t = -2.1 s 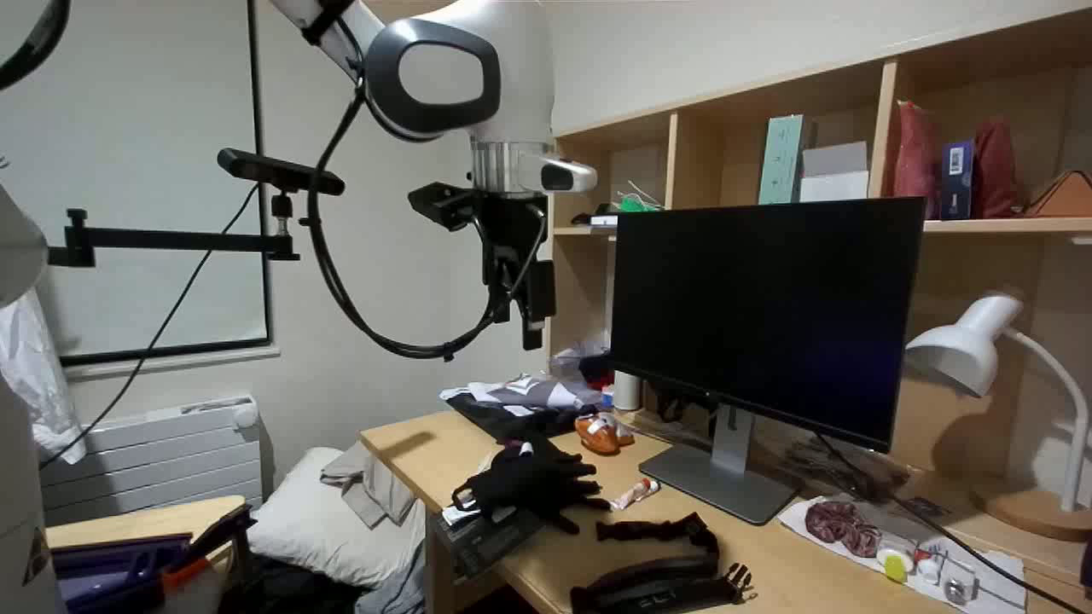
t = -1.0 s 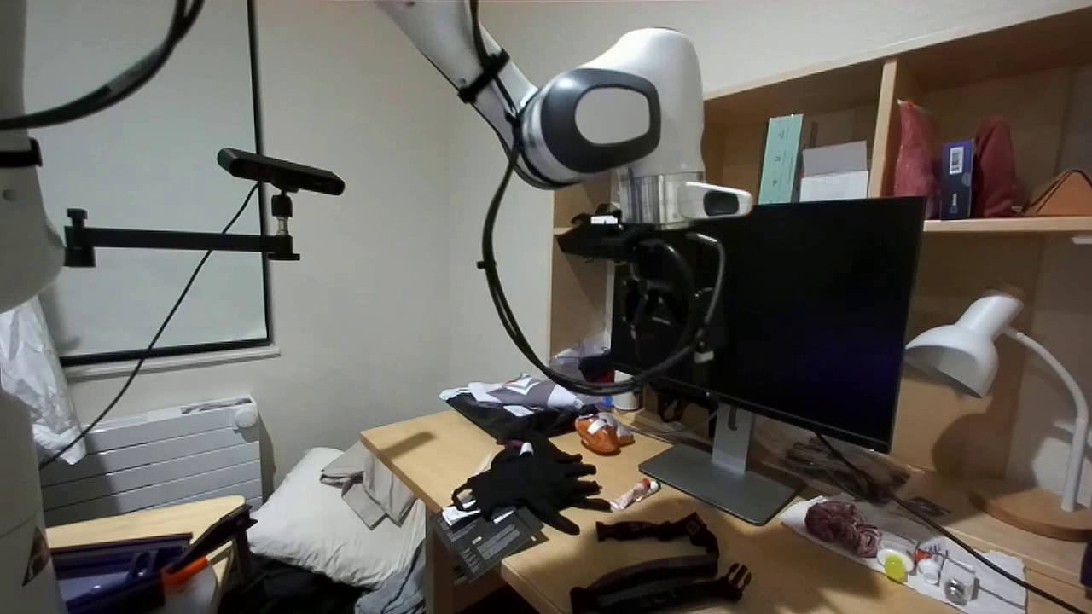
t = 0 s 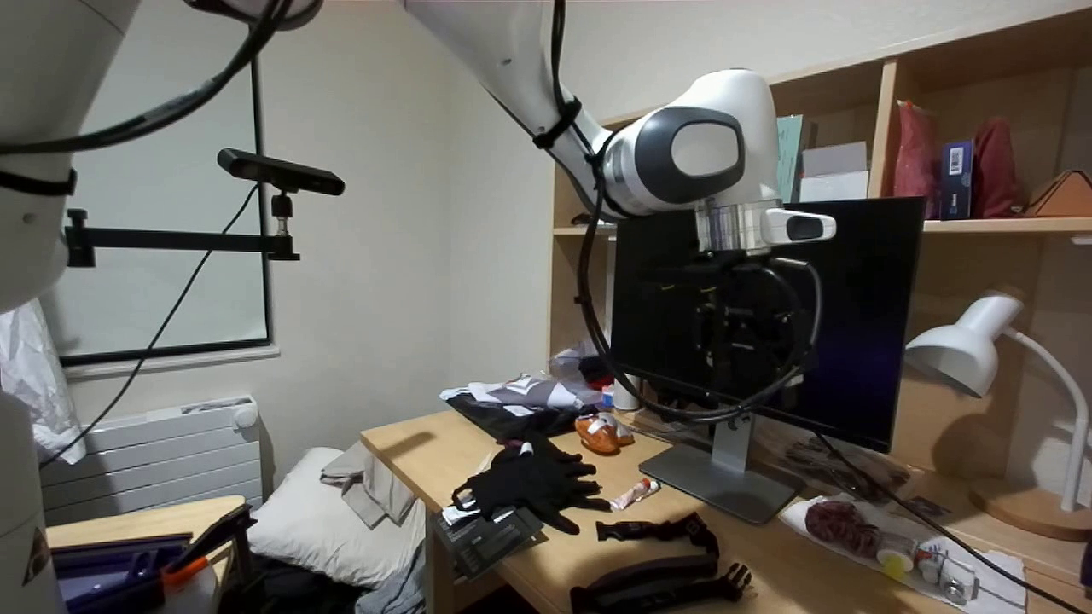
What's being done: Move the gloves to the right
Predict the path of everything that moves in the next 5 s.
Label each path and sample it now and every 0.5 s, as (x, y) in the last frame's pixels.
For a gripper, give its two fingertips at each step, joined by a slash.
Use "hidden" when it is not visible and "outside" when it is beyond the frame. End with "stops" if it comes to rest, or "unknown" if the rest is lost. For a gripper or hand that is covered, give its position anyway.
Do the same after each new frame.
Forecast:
gripper: (784, 406)/(726, 388) (863, 441)/(797, 418) (931, 526)/(856, 491) (935, 528)/(859, 493) (954, 542)/(865, 508) (947, 535)/(856, 506) (949, 529)/(859, 501) (997, 597)/(899, 560) outside/(911, 581) (1025, 592)/(927, 558) (961, 585)/(873, 548)

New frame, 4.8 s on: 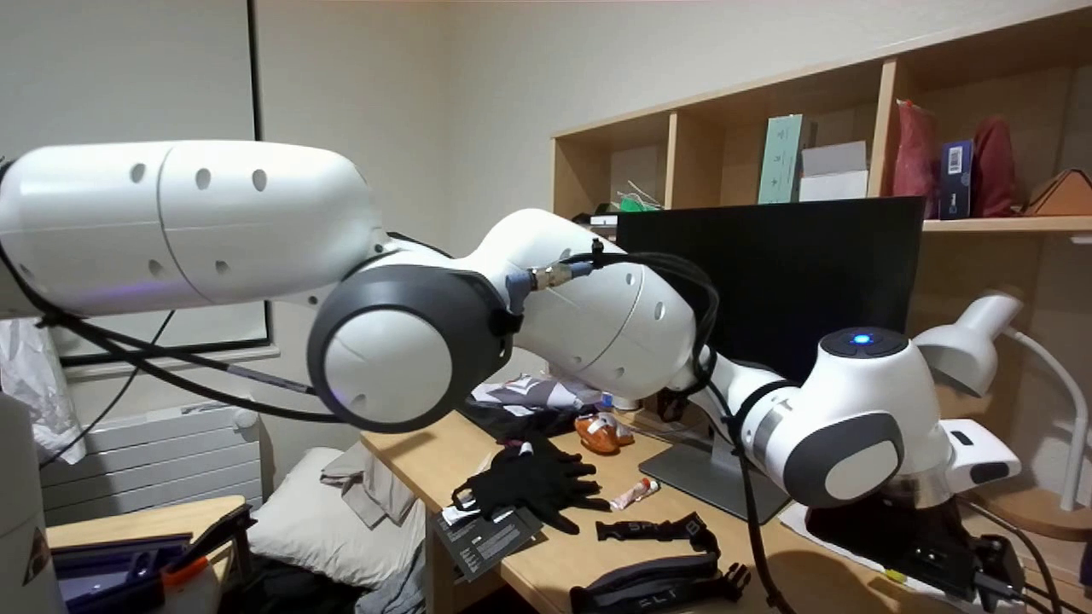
gripper: (990, 606)/(897, 567) (933, 513)/(849, 485) (863, 442)/(784, 423) (847, 443)/(768, 424) (806, 518)/(730, 486) (788, 544)/(715, 522) (716, 534)/(651, 522) (668, 535)/(604, 516) (664, 536)/(600, 517) (634, 527)/(574, 511) (609, 513)/(553, 502)

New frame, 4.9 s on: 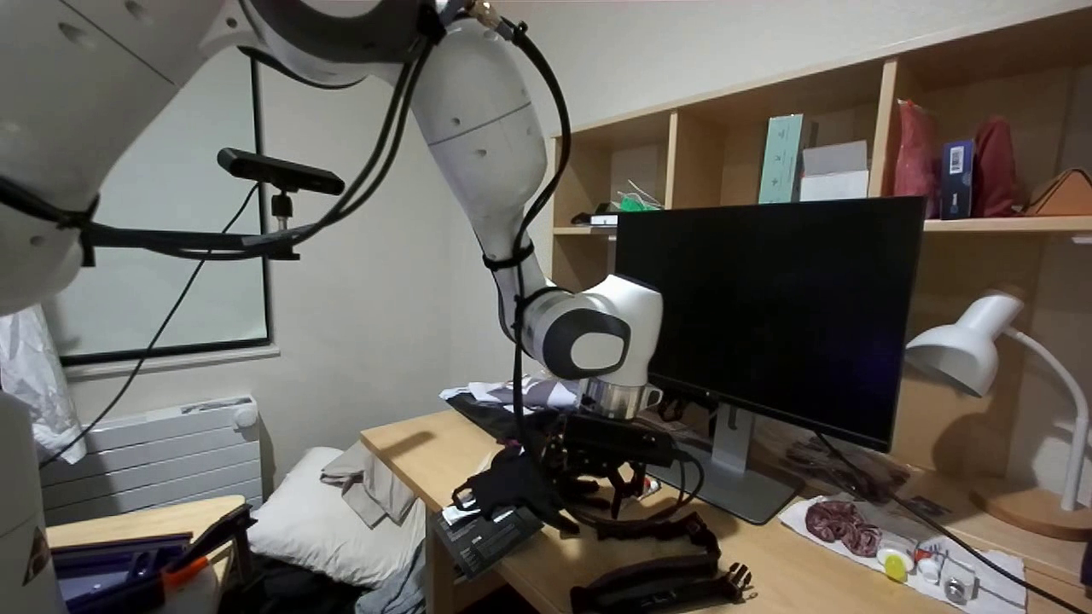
black gloves with tag: (520, 491) (520, 491) (520, 491) (520, 491) (520, 491) (520, 491) (527, 494) (534, 497) (539, 494) (548, 474) (583, 440)
gripper: (611, 515)/(554, 503) (627, 502)/(571, 494) (613, 497)/(560, 487) (572, 465)/(523, 460) (571, 463)/(522, 459) (561, 456)/(516, 462) (546, 455)/(508, 475) (555, 472)/(529, 487) (547, 467)/(536, 473) (560, 442)/(551, 446) (592, 407)/(581, 412)

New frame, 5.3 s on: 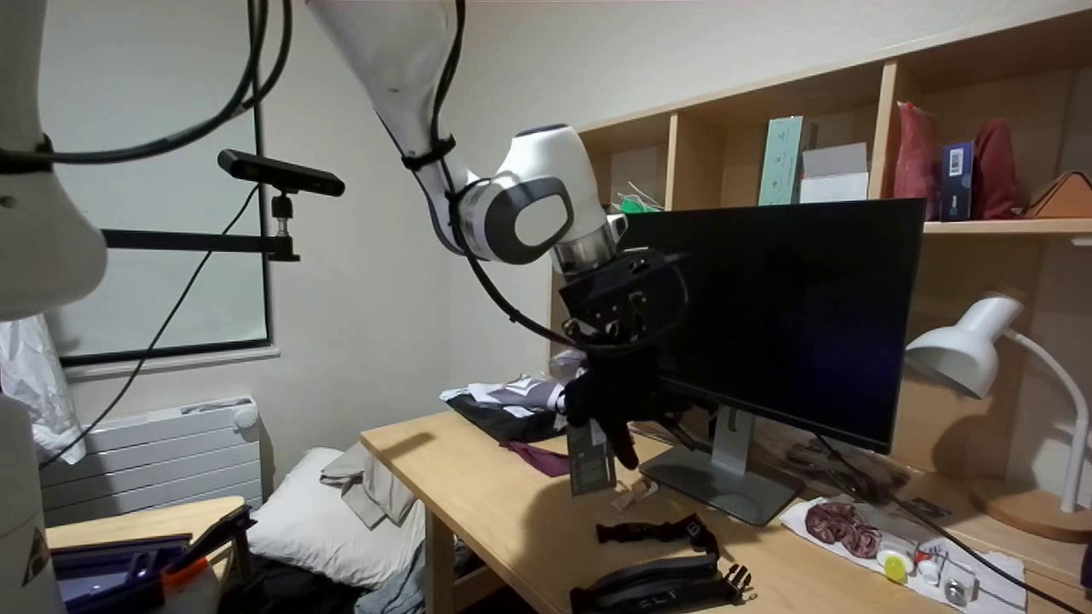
black gloves with tag: (614, 401) (699, 356) (823, 422) (858, 480) (878, 488) (935, 533) (931, 594) hidden hidden hidden hidden
gripper: (625, 357)/(614, 362) (729, 291)/(713, 297) (860, 346)/(836, 350) (878, 414)/(854, 414) (916, 428)/(890, 425) (989, 496)/(961, 488) outside/(1022, 602) outside outside outside (978, 438)/(892, 413)

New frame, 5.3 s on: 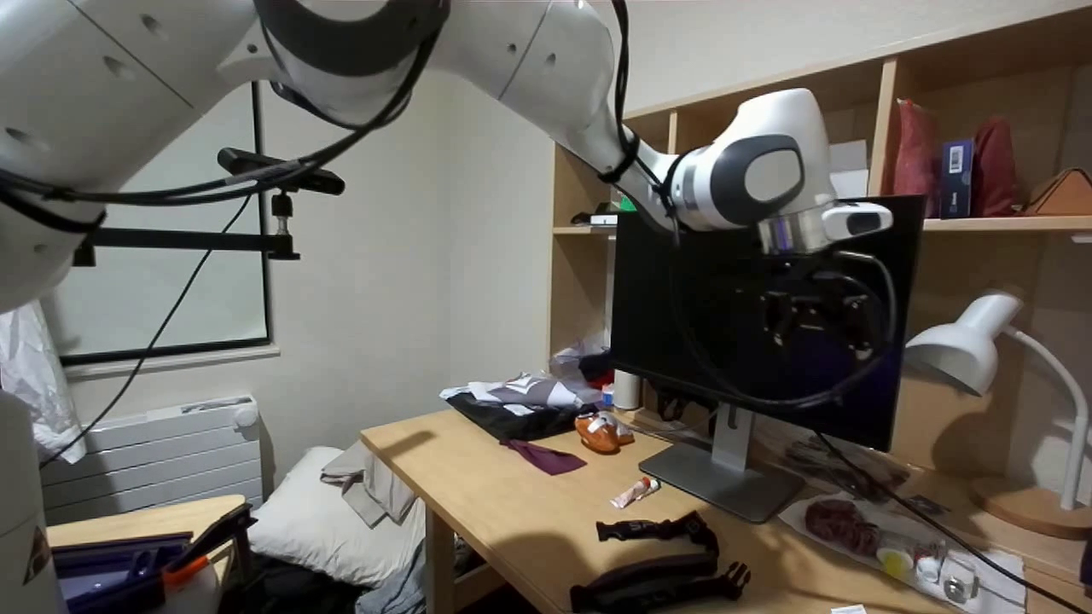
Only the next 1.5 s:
gripper: (859, 376)/(797, 362) (755, 337)/(708, 328) (748, 415)/(696, 396) (692, 490)/(636, 461)

